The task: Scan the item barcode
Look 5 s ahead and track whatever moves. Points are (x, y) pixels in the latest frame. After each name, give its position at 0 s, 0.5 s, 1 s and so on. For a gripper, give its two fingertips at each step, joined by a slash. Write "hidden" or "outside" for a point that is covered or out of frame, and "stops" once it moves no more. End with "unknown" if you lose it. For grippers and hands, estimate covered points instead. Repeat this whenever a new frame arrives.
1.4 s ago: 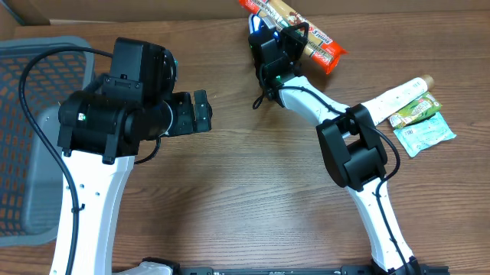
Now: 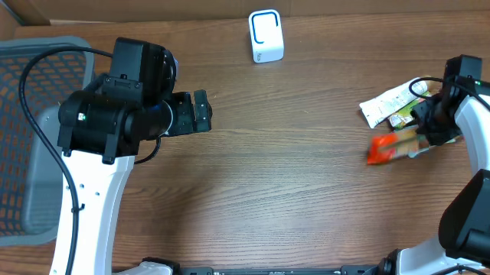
robot's left gripper: (160, 121)/(207, 112) (160, 121)/(207, 112) (160, 121)/(207, 112) (160, 121)/(207, 112) (160, 121)/(207, 112) (160, 121)/(207, 112) (160, 121)/(207, 112) (160, 121)/(207, 112) (160, 121)/(207, 112) (135, 121)/(180, 108) (131, 145)/(173, 140)
robot's right gripper: (418, 121)/(427, 136) (375, 101)/(411, 119) (389, 134)/(434, 141) (389, 115)/(437, 113) (366, 145)/(407, 137) (346, 161)/(383, 149) (342, 165)/(378, 152) stops

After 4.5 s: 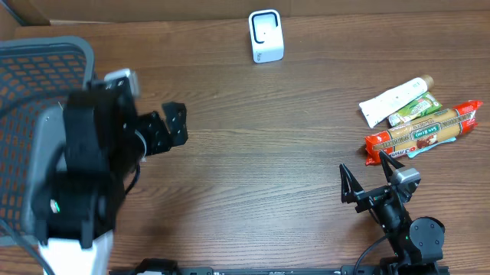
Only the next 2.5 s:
robot's left gripper: (135, 121)/(180, 108) (131, 145)/(173, 140) (143, 159)/(183, 159) (145, 162)/(184, 162) stops

